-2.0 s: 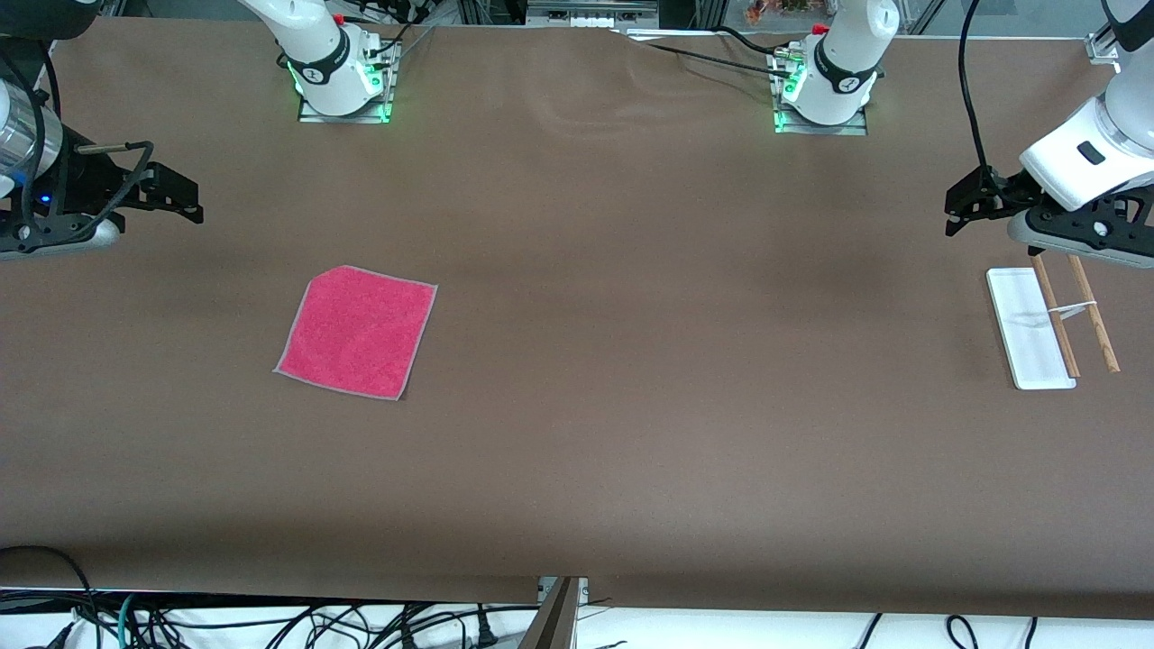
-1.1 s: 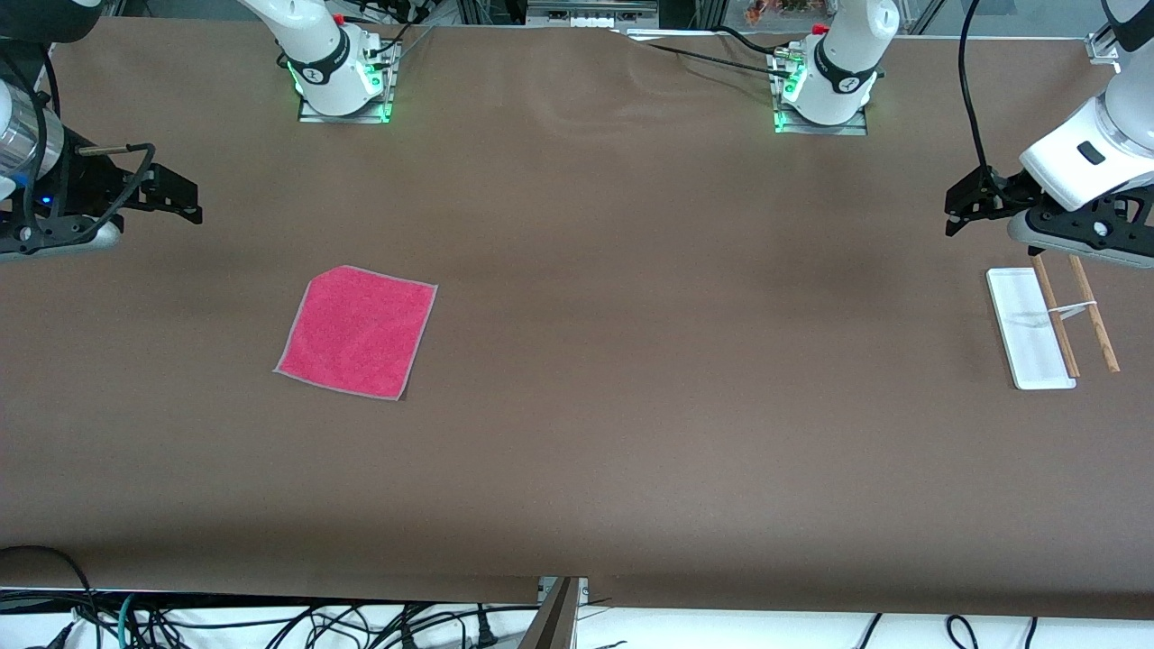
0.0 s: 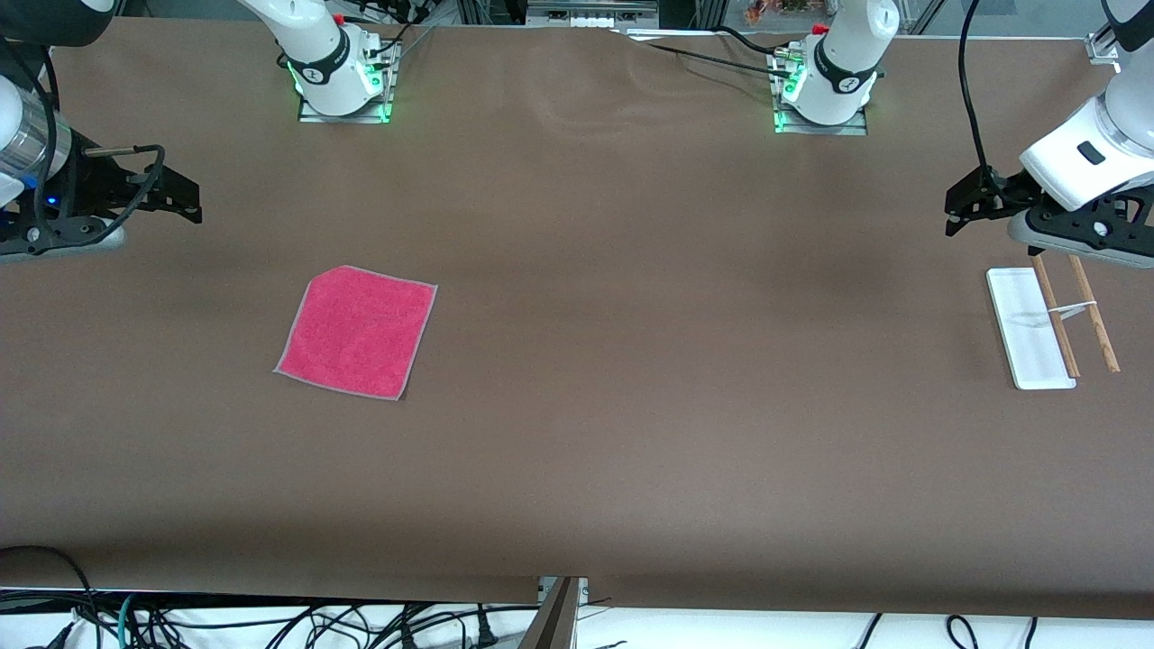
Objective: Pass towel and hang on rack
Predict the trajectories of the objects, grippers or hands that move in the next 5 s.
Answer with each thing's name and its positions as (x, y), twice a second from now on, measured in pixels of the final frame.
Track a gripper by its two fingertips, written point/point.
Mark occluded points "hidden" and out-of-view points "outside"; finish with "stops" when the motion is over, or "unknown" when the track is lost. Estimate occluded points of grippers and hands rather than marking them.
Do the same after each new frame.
pink towel: (357, 332) (357, 332) (357, 332) (357, 332) (357, 332) (357, 332) (356, 338) (351, 346) (353, 351) (461, 311) (551, 268)
robot's left gripper: (951, 229)/(1027, 246) (951, 229)/(1027, 246) (951, 229)/(1027, 246) (951, 229)/(1027, 246) (951, 229)/(1027, 246) (951, 229)/(1027, 246) (948, 228)/(1023, 246) (943, 228)/(1018, 246) (934, 222)/(1008, 241) (912, 190)/(973, 223) (864, 184)/(905, 236)
robot's right gripper: (122, 226)/(196, 217) (169, 303)/(232, 293) (222, 359)/(272, 351) (250, 357)/(296, 350) (264, 362)/(305, 356) (276, 362)/(299, 359) (291, 370)/(292, 370) (289, 359)/(290, 359) (330, 316)/(331, 316) (427, 266)/(428, 266) (535, 216)/(536, 216)

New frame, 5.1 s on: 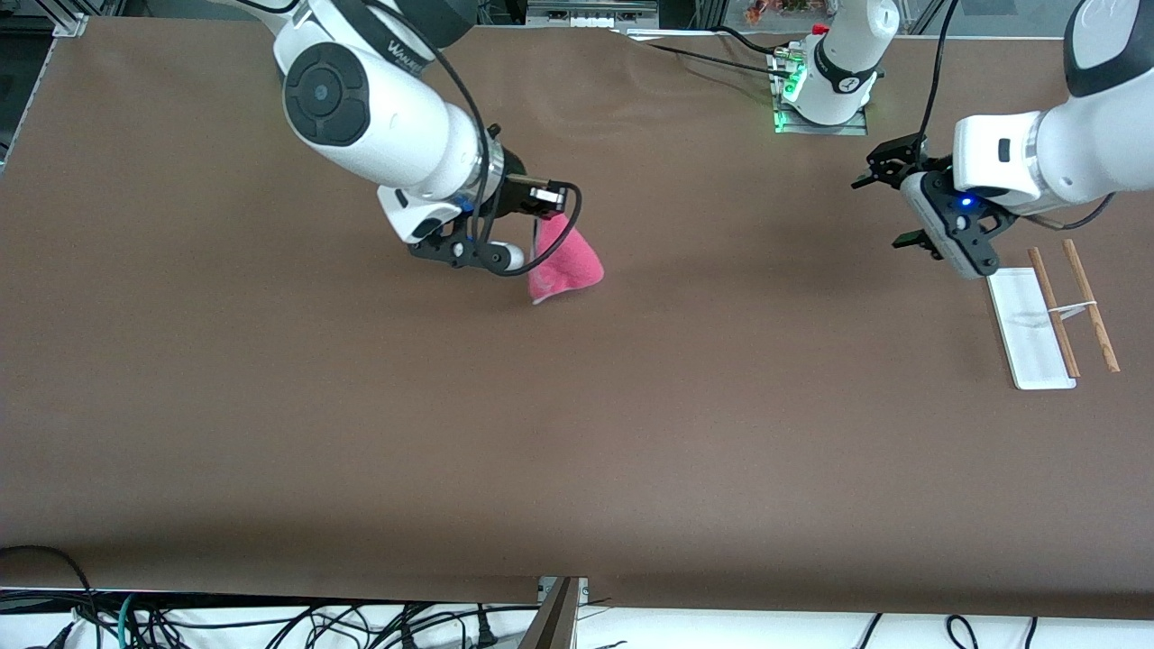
pink towel: (564, 261) (606, 237) (624, 227) (642, 218) (641, 216) (636, 215) (666, 232) (748, 273) (923, 305) (1055, 294) (1072, 300)
robot's left gripper: (856, 185)/(893, 239) (784, 207)/(796, 265) (711, 207)/(710, 266) (677, 202)/(673, 259) (653, 198)/(650, 237) (653, 217)/(653, 218) (664, 224)/(664, 225) (757, 249)/(757, 250) (948, 276)/(948, 278) (1113, 262)/(1113, 264) (1138, 277)/(1138, 278)
robot's right gripper: (546, 212)/(548, 212) (613, 182)/(614, 182) (641, 164)/(642, 165) (648, 160)/(649, 160) (648, 160)/(649, 161) (644, 160)/(652, 163) (598, 169)/(644, 194) (448, 222)/(505, 241) (309, 279)/(372, 283) (219, 282)/(283, 281) (176, 278)/(246, 274)

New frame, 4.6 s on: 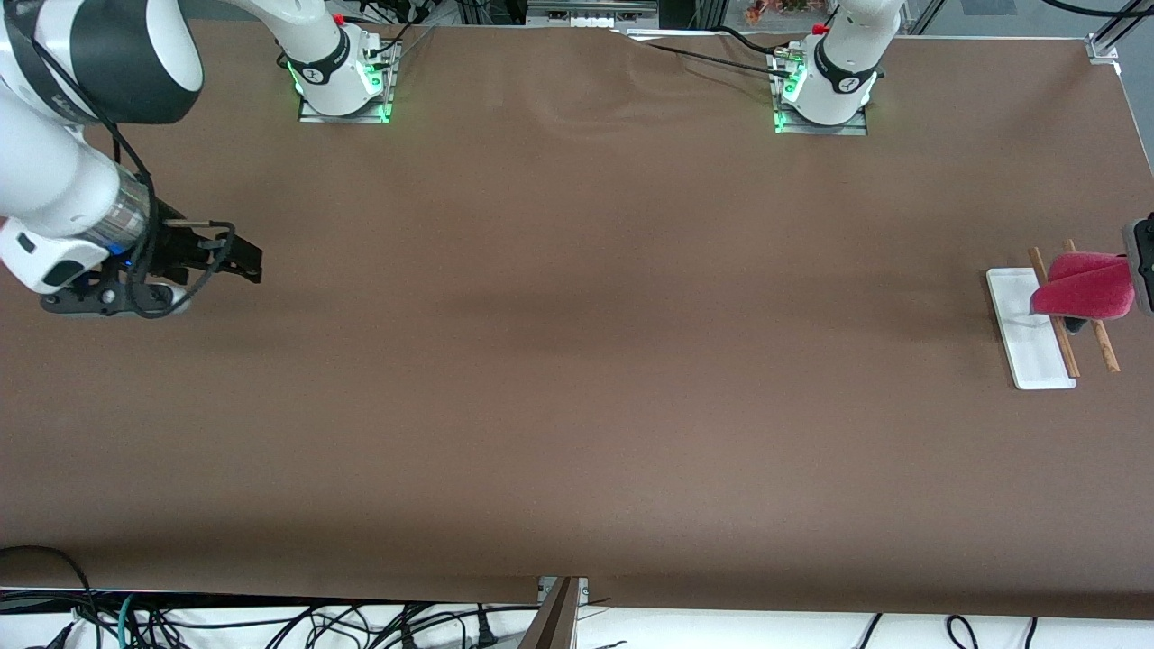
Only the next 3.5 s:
pink towel: (1084, 288) (1068, 304) (1066, 312) stops
robot's left gripper: (1129, 258)/(1130, 259) (1124, 290)/(1124, 291) (1126, 298)/(1126, 305) (1141, 283)/(1141, 320) outside (1134, 286)/outside (1028, 255)/(1078, 305) (963, 235)/(1035, 243)

